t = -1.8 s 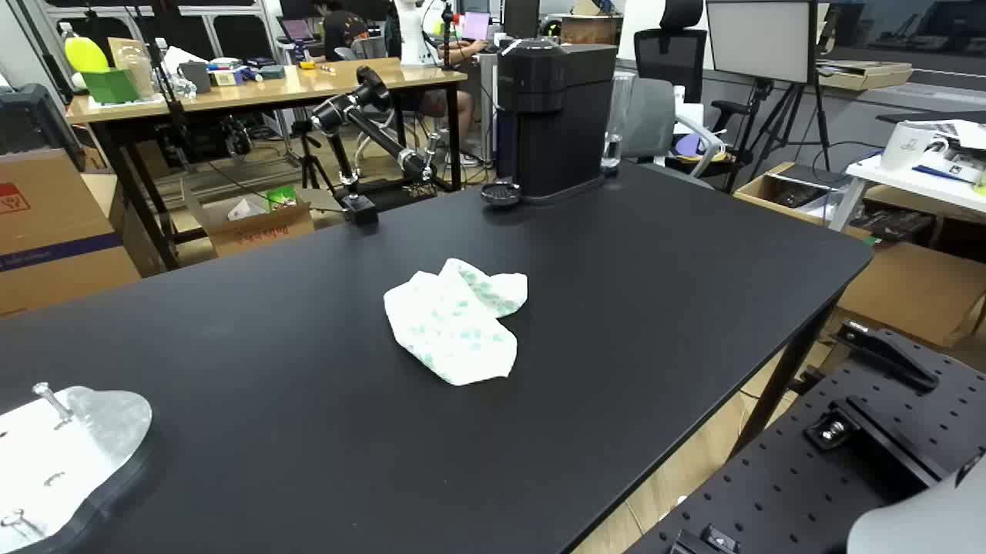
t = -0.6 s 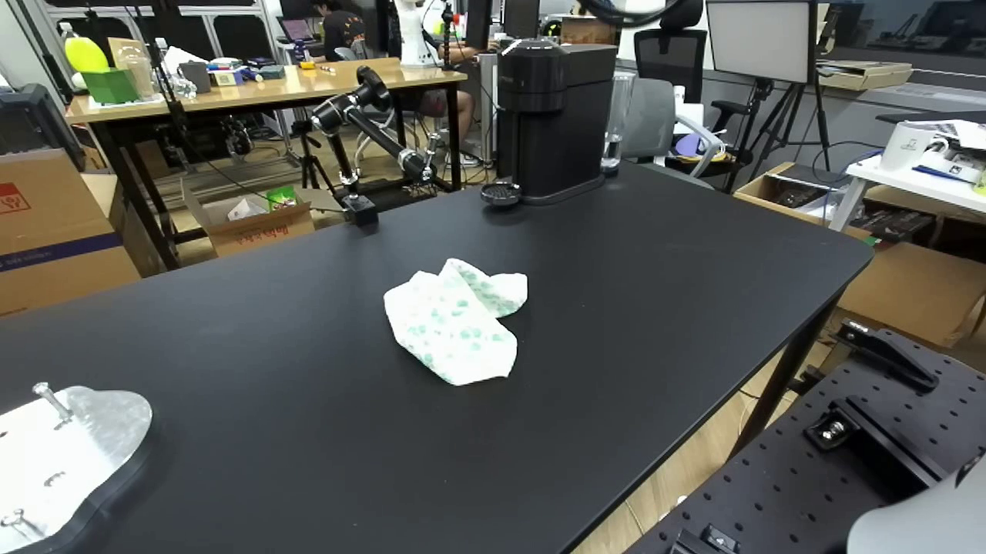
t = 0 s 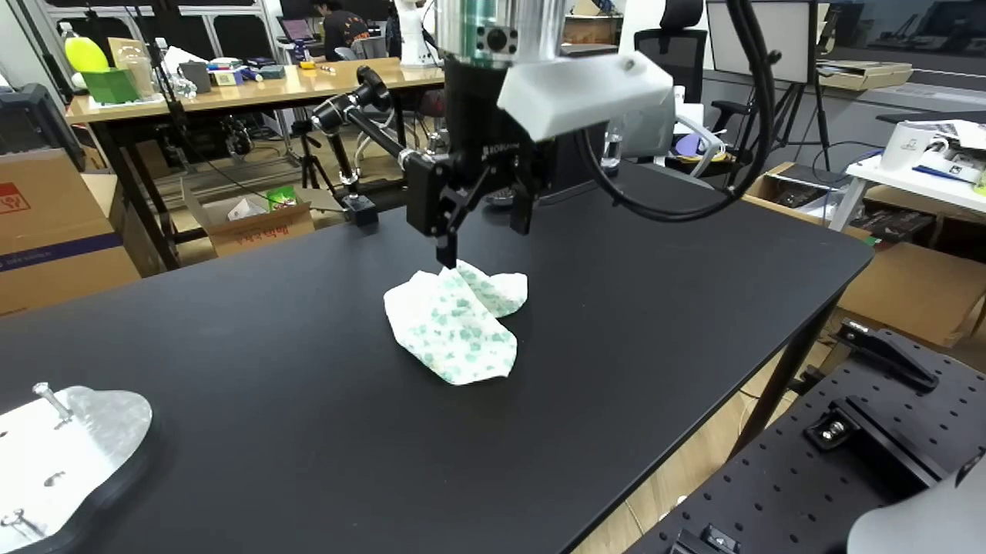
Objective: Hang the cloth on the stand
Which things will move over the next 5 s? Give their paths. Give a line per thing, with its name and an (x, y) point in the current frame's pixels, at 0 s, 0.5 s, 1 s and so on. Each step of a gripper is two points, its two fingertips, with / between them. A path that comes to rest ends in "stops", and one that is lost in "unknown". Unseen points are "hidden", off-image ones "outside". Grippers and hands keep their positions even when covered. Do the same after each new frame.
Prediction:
white cloth with green pattern: (454, 322) (454, 322) (454, 322) (454, 319) (451, 311) (449, 304) (408, 189) (390, 93) (400, 129) (411, 157) (431, 168)
gripper: (515, 231)/(451, 262) (512, 269)/(457, 303) (505, 266)/(455, 302) (473, 271)/(437, 297) (451, 283)/(439, 291) (435, 255)/(433, 256) (387, 129)/(385, 129) (393, 7)/(391, 8) (402, 58)/(400, 59) (419, 103)/(417, 103) (464, 124)/(462, 125)

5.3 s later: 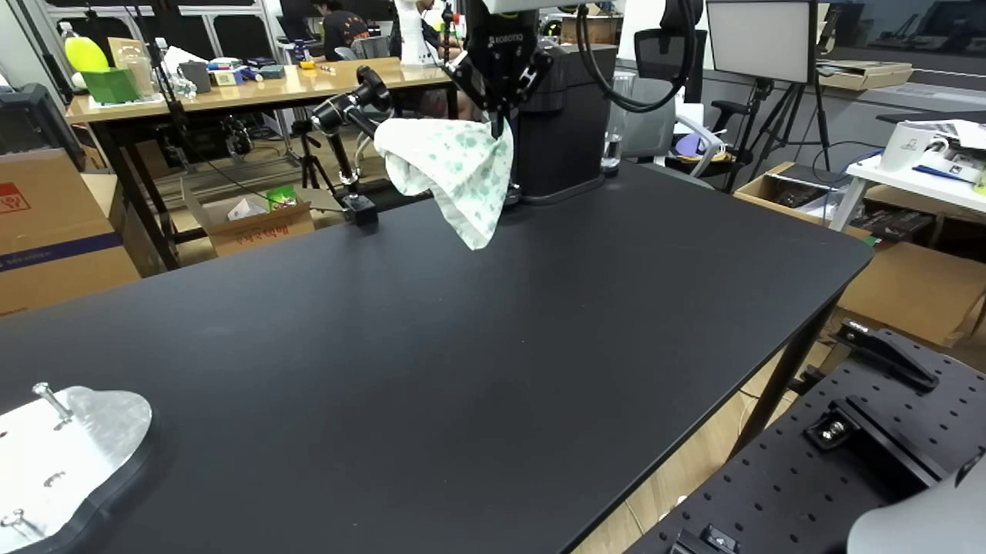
white cloth with green pattern: (453, 171) (445, 170) (438, 170) (431, 171) (428, 166) (425, 196) (425, 258) (425, 289) stops
gripper: (501, 135)/(499, 135) (501, 137)/(499, 138) (478, 126)/(476, 127) (453, 129)/(451, 129) (450, 125)/(424, 126) (473, 75)/(416, 74) (473, 42)/(403, 38) (443, 94)/(355, 92) (485, 189)/(413, 220) (501, 237)/(446, 279) (489, 256)/(441, 300)

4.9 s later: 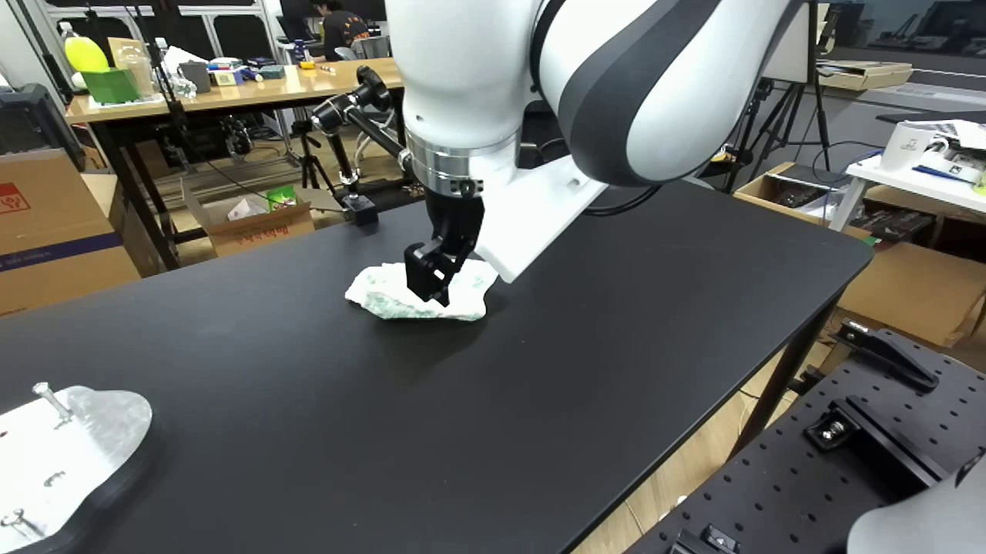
white cloth with green pattern: (425, 289) (425, 289) (425, 289) (426, 291) (427, 297) (428, 301) (406, 296) (354, 282) (311, 236) (294, 101) (333, 110)
gripper: (491, 252)/(442, 297) (486, 259)/(438, 303) (476, 245)/(428, 289) (447, 228)/(402, 271) (434, 274)/(391, 315) (415, 292)/(390, 313) (378, 299)/(377, 299) (324, 260)/(324, 261) (259, 133)/(259, 133) outside outside

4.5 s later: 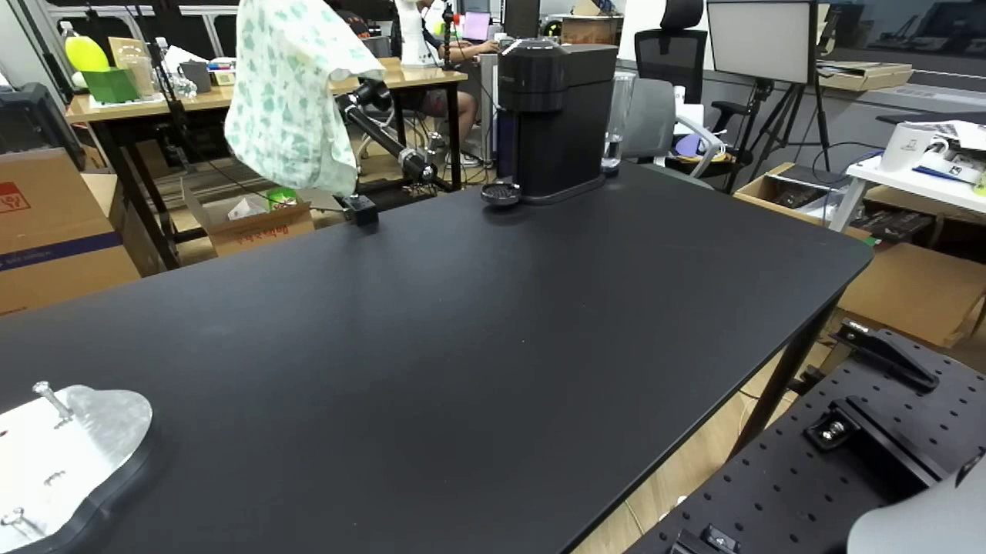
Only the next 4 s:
white cloth with green pattern: (293, 92) (335, 111) (378, 129) (407, 146) (408, 159) (408, 173) stops
gripper: outside outside outside/(405, 0) (430, 67)/(429, 67) (456, 94)/(456, 94) (479, 120)/(478, 121) (495, 138)/(466, 146) (507, 123)/(448, 139) (498, 101)/(430, 118)

